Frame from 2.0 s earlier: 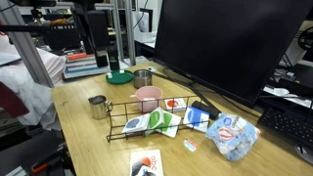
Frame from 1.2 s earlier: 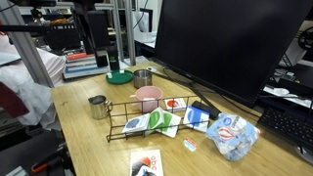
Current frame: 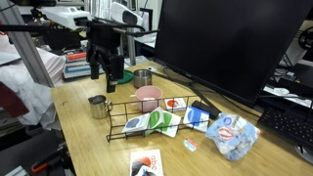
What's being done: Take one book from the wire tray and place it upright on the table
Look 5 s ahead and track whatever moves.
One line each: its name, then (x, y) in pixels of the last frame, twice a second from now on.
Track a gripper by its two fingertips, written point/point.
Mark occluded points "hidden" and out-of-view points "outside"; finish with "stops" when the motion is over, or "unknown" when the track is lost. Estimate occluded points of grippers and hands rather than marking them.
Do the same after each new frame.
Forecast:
gripper: (112, 92)/(96, 80) (111, 90)/(96, 78) (116, 92)/(100, 80) (132, 92)/(112, 79) (146, 95)/(127, 81) (152, 93)/(136, 78) (151, 93)/(136, 78) (160, 95)/(144, 80) (166, 104)/(152, 86) (166, 107)/(153, 89) (166, 106)/(153, 88)

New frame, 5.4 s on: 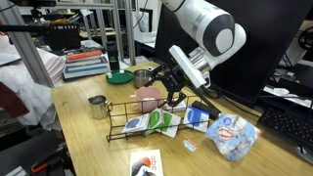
gripper: (158, 108)/(146, 89) (160, 109)/(148, 89) (161, 109)/(149, 89) (166, 114)/(153, 96) (172, 117)/(158, 101) (169, 123)/(155, 108) (168, 124)/(155, 109) (169, 124)/(155, 109) (170, 124)/(158, 111) (170, 124)/(158, 111) (164, 118)/(160, 113)

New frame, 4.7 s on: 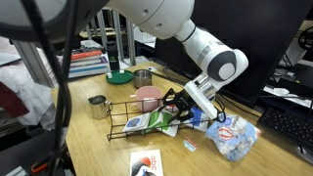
green book with rainbow cover: (154, 121) (155, 120) (156, 120) (157, 115) (157, 111) (161, 112) (162, 112) (163, 111) (163, 110) (162, 110) (160, 109)
black wire tray: (157, 118) (159, 118) (160, 118) (161, 118) (161, 118) (164, 115) (165, 114) (166, 114) stops
white book with blue oval picture: (137, 123) (138, 123) (140, 123) (140, 121) (139, 120) (142, 119) (143, 118) (144, 117) (145, 115) stops
white book with green picture: (168, 124) (170, 124) (171, 126) (170, 125) (170, 125) (171, 122) (172, 121) (173, 120) (173, 119) (173, 118) (170, 118)
blue and white book: (197, 119) (199, 119) (201, 122) stops
gripper: (168, 123)/(159, 113) (163, 117)/(160, 114) (164, 116)/(162, 114) (167, 108)/(165, 105) (167, 103)/(165, 100) (171, 103)/(168, 101) (172, 103)/(170, 101) (172, 103)/(169, 101) (173, 102)/(170, 100) (173, 101)/(170, 99) (170, 101)/(168, 99)

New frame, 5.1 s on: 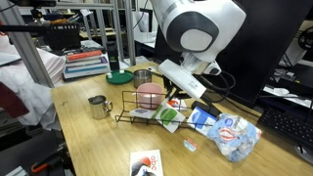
green book with rainbow cover: (160, 109) (160, 109) (161, 109) (164, 103) (154, 105) (149, 119) (154, 123) (158, 122) (157, 127) (155, 133) (153, 137)
gripper: (170, 101)/(168, 99) (170, 101)/(167, 99) (171, 101)/(169, 99) (177, 89)/(174, 87) (164, 94)/(161, 92) (158, 110)/(155, 108) (163, 118)/(160, 116) (164, 109)/(161, 107) (165, 117)/(162, 115) (162, 123)/(159, 120) (159, 130)/(156, 127)

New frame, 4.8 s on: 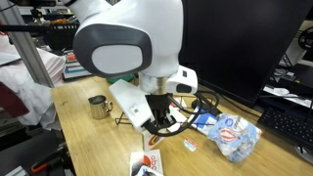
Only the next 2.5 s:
gripper: (160, 128)/(157, 126) (157, 126)/(155, 124) (154, 125)/(152, 122) (157, 125)/(153, 121) (163, 128)/(151, 116) (162, 122)/(146, 107)

